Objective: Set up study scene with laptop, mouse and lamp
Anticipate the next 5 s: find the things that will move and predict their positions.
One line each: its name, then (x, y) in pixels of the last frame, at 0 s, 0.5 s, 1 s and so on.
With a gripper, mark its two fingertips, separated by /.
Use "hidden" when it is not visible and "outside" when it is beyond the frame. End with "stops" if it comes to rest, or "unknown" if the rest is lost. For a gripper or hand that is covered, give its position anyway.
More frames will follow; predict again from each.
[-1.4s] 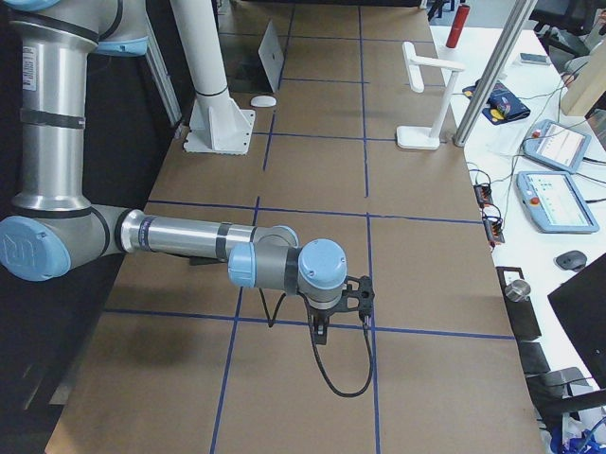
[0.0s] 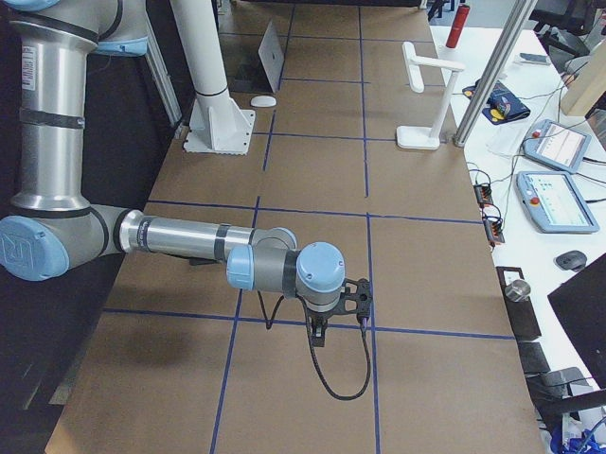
robot's left gripper: outside outside outside outside outside (282, 1)/(297, 9) (271, 14)/(289, 21) (266, 22)/(284, 27) (261, 28)/(280, 32) (258, 30)/(277, 34) (253, 34)/(272, 39)
robot's right gripper: (322, 301)/(319, 336) (323, 299)/(321, 335) (324, 298)/(322, 334) (325, 297)/(323, 332) (327, 292)/(327, 328) (329, 288)/(328, 323) stops

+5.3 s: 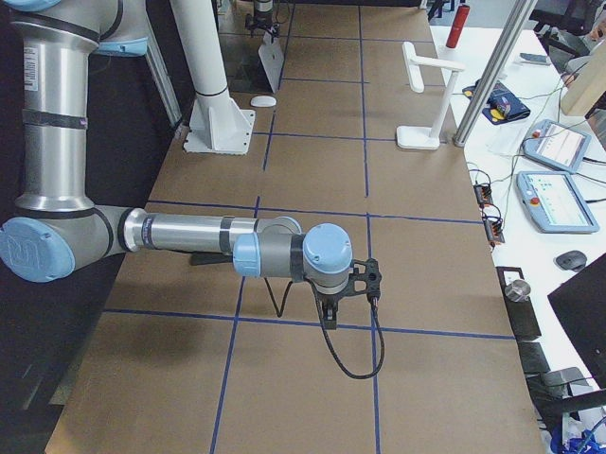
grey laptop: (262, 64) (262, 64) (265, 64) (277, 65) (288, 65) (306, 71) (329, 83) (335, 98) (337, 113) (339, 128) (341, 129)
robot's left gripper: (253, 35)/(271, 40) (258, 37)/(270, 40) (268, 37)/(271, 38) (280, 31)/(282, 32) (305, 26)/(306, 26) (333, 35)/(334, 35) (351, 45)/(352, 45) (358, 62)/(359, 62) (358, 88)/(359, 87) (360, 93)/(361, 93) (365, 94)/(368, 93)
robot's right gripper: (331, 284)/(331, 319) (331, 284)/(331, 319) (331, 282)/(331, 317) (331, 281)/(331, 317) (331, 281)/(332, 316) (333, 280)/(334, 315) (334, 278)/(334, 314) (334, 276)/(335, 311) stops

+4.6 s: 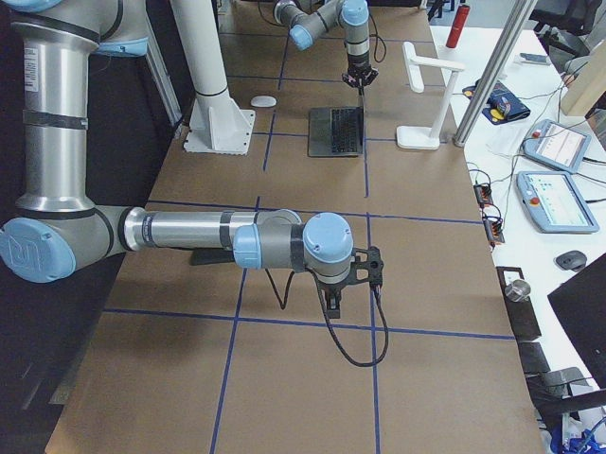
robot's left gripper: (361, 93)/(362, 93) (365, 92)/(371, 91) (348, 76)/(371, 74) (326, 58)/(346, 61) (294, 57)/(306, 66) (283, 58)/(291, 68) (279, 59)/(286, 69) (278, 57)/(285, 67) stops
robot's right gripper: (333, 273)/(335, 308) (333, 273)/(335, 308) (333, 273)/(334, 308) (328, 268)/(328, 302) (320, 238)/(316, 268) (305, 222)/(298, 248) (268, 216)/(262, 240) (248, 224)/(242, 248) (240, 236)/(235, 260) (234, 238)/(228, 260) (231, 242)/(224, 265)

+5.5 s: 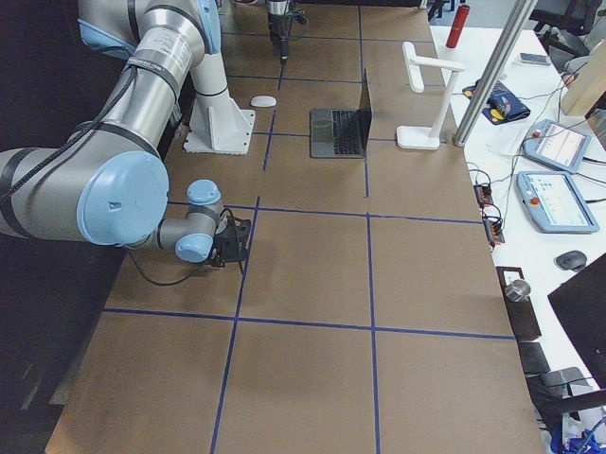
black mouse pad: (219, 248) (219, 248) (222, 245) (226, 241) (245, 224) (266, 206) (288, 193) (310, 181) (328, 172) (336, 171) (337, 173)
robot's right gripper: (229, 247)/(223, 266) (228, 252)/(224, 263) (227, 254)/(224, 261) (230, 255)/(230, 256) (251, 233)/(251, 233) (272, 209)/(272, 209) (290, 193)/(290, 193) (315, 182)/(315, 182) (335, 179)/(335, 179) (342, 177)/(342, 178) (346, 171)/(344, 183)

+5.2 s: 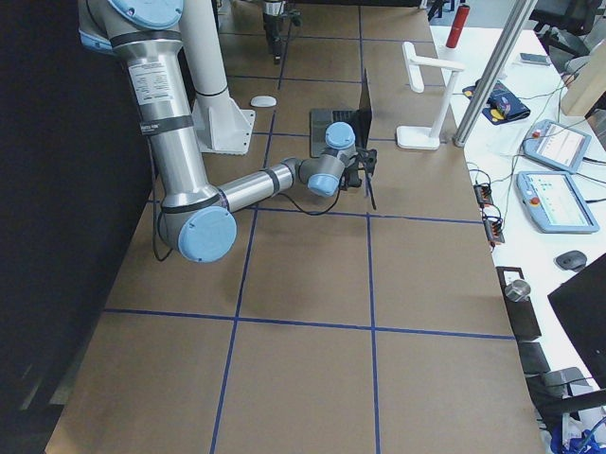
white computer mouse: (263, 101) (263, 101) (263, 101) (263, 101) (263, 101) (263, 101) (264, 102) (265, 102) (270, 95) (275, 90) (292, 105)
robot's left gripper: (271, 53)/(276, 63) (264, 67)/(265, 78) (266, 82)/(267, 92) (265, 86)/(265, 98) (262, 89)/(263, 101) (262, 93)/(262, 105) (263, 95)/(263, 107) (266, 97)/(266, 105) (271, 89)/(271, 97) (278, 84)/(278, 92) (289, 98)/(289, 106)
robot's right gripper: (350, 170)/(347, 187) (353, 182)/(350, 205) (350, 181)/(350, 203) (346, 181)/(347, 203) (343, 181)/(344, 203) (342, 180)/(344, 202) (342, 179)/(344, 201) (342, 179)/(344, 202) (342, 180)/(343, 202) (331, 191)/(332, 214) (320, 210)/(324, 236)

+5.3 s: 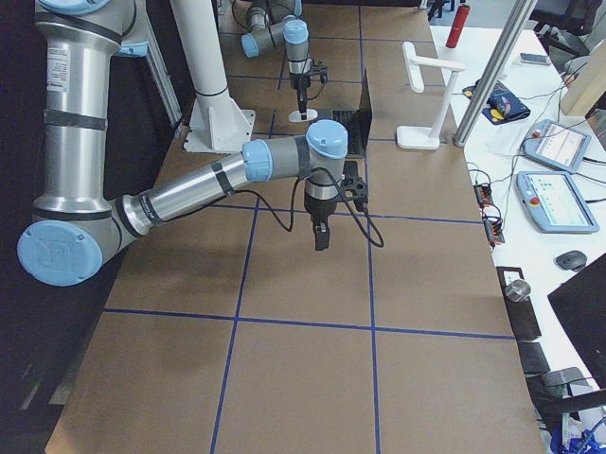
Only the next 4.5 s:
white computer mouse: (303, 115) hidden hidden hidden (341, 170) (341, 170) hidden hidden hidden (341, 170)
robot's left gripper: (304, 110)/(304, 118) (325, 132)/(325, 141) (333, 149)/(334, 158) (338, 155)/(339, 164) (340, 153)/(341, 165) (338, 149)/(341, 161) (324, 125)/(326, 136) (313, 92)/(314, 103) (314, 59)/(313, 69) (323, 33)/(321, 43)
robot's right gripper: (315, 221)/(320, 248) (314, 227)/(318, 255) (314, 229)/(318, 257) (315, 230)/(318, 259) (315, 230)/(319, 259) (316, 232)/(319, 260) (320, 231)/(323, 260) (329, 238)/(332, 267) (322, 287)/(322, 320) (318, 298)/(317, 332)

